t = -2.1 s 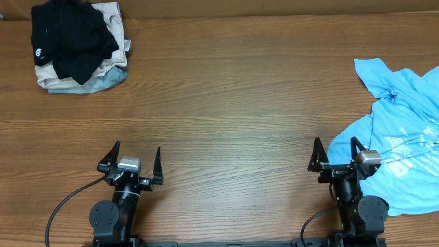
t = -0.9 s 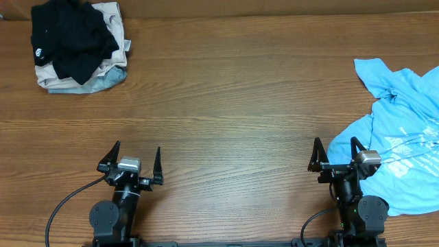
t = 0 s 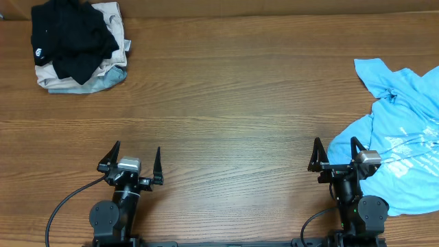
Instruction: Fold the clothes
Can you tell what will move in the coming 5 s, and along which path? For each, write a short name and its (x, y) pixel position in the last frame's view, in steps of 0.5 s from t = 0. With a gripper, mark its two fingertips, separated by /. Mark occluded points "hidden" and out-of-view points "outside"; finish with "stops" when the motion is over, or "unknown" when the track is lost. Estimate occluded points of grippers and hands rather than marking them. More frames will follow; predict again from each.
light blue printed T-shirt: (403, 141) (403, 141) (403, 141) (403, 141) (403, 141) (403, 141) (403, 141) (403, 141) (403, 141) (403, 141) (389, 137)
robot's left gripper: (120, 143)/(158, 148) (120, 143)/(158, 148) (120, 143)/(158, 148) (119, 143)/(157, 148) (116, 139)/(155, 144) (114, 128)/(156, 137) (113, 88)/(154, 100) (135, 89)/(167, 96) (145, 86)/(174, 94) (146, 91)/(174, 97) (145, 86)/(171, 91)
robot's right gripper: (317, 139)/(351, 138) (317, 139)/(351, 138) (317, 139)/(351, 138) (317, 139)/(351, 138) (319, 136)/(355, 133) (332, 129)/(375, 123) (327, 83)/(366, 84) (308, 88)/(338, 96) (328, 117)/(351, 131) (331, 138)/(345, 149) (321, 140)/(321, 140)

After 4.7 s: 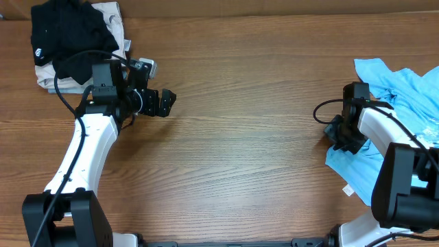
light blue printed T-shirt: (403, 141) (379, 134) (314, 135) (314, 135) (314, 135) (314, 135) (301, 128) (286, 119) (268, 108) (261, 104) (261, 104)
robot's left gripper: (146, 91)/(174, 97) (138, 83)/(164, 88) (128, 83)/(158, 86) (150, 101)/(177, 106) (192, 119)/(210, 130) (199, 129)/(210, 136) (201, 134)/(207, 138) (199, 114)/(199, 114) (145, 50)/(145, 50) (123, 43)/(155, 41) (141, 95)/(170, 92)
robot's right gripper: (336, 143)/(339, 145) (288, 130)/(288, 130) (193, 143)/(205, 140) (251, 84)/(279, 91) (293, 75)/(320, 88) (294, 74)/(323, 88) (296, 74)/(326, 88) (300, 76)/(331, 89) (319, 80)/(348, 96) (342, 94)/(370, 114) (333, 110)/(361, 131)

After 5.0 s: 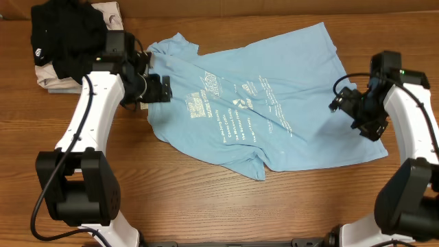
light blue printed T-shirt: (261, 104) (261, 104) (259, 105) (253, 103) (253, 103) (253, 103) (253, 103) (253, 102) (254, 98) (254, 94) (254, 94)
robot's left gripper: (141, 95)/(170, 92) (164, 138)/(186, 135) (168, 137)/(173, 136) (143, 104)/(147, 103) (142, 116)/(174, 109) (184, 146)/(208, 150) (187, 155)/(208, 160) (194, 162)/(194, 162) (198, 104)/(199, 104) (193, 84)/(221, 97) (215, 97)/(234, 110)
robot's right gripper: (333, 110)/(361, 131) (320, 131)/(346, 152) (320, 129)/(345, 148) (320, 130)/(345, 149) (323, 133)/(349, 153) (327, 128)/(355, 148) (328, 124)/(355, 144) (328, 123)/(355, 143) (328, 125)/(355, 145) (328, 122)/(355, 143) (329, 115)/(356, 135)

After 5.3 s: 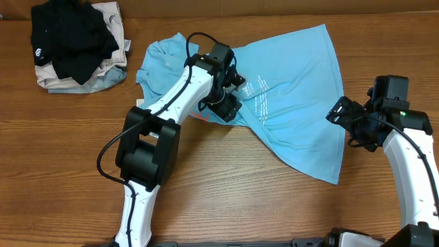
robot's left gripper: (216, 103)/(234, 116) (230, 108)/(230, 108) (219, 100)/(234, 108) (223, 108)/(235, 116) (225, 108)/(231, 111) (222, 110)/(232, 116) (223, 113)/(225, 114) (221, 104)/(221, 104) (189, 80)/(189, 80) (153, 99)/(153, 99) (132, 114)/(132, 114)
robot's right gripper: (329, 114)/(357, 134) (329, 113)/(357, 133) (329, 113)/(357, 133) (329, 114)/(357, 134) (329, 114)/(357, 134) (329, 114)/(357, 134) (329, 114)/(357, 134) (330, 115)/(356, 134) (322, 144)/(348, 165) (312, 168)/(331, 190) (316, 170)/(331, 191)

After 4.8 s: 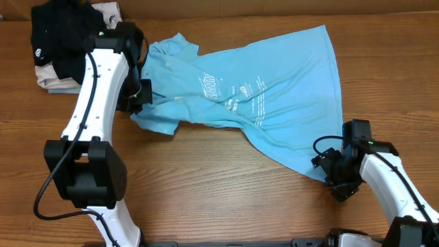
robot's left gripper: (137, 113)/(137, 113) (130, 112)/(130, 112) (115, 87)/(116, 87) (116, 81)/(116, 81) (131, 122)/(131, 122) (139, 107)/(139, 107) (142, 99)/(143, 99) (147, 98)/(147, 98) (128, 97)/(158, 92) (114, 34)/(149, 30) (154, 35)/(183, 37)
robot's right gripper: (316, 168)/(332, 192) (319, 176)/(324, 184) (368, 126)/(368, 127) (382, 129)/(382, 129) (380, 149)/(380, 149) (370, 115)/(370, 115) (344, 97)/(344, 97) (339, 90)/(340, 91) (324, 91)/(344, 101) (332, 45)/(360, 58) (317, 54)/(345, 66)

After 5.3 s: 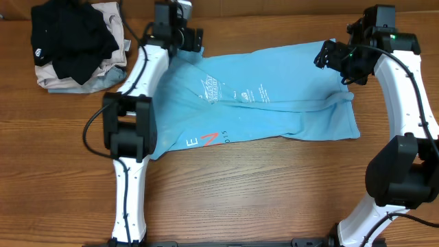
robot's left gripper: (173, 30)/(200, 36) (186, 42)/(196, 44) (185, 42)/(186, 42) (171, 85)/(188, 86) (174, 91)/(189, 93) (166, 97)/(185, 98) (174, 99)/(178, 99) (172, 82)/(172, 82) (171, 68)/(171, 68) stops
robot's right gripper: (315, 62)/(343, 73) (315, 61)/(343, 73) (315, 62)/(343, 73) (315, 61)/(343, 72) (315, 61)/(343, 72) (315, 62)/(343, 73) (315, 62)/(343, 73) (317, 46)/(345, 56) (316, 31)/(341, 40) (316, 42)/(335, 47) (327, 48)/(328, 48)

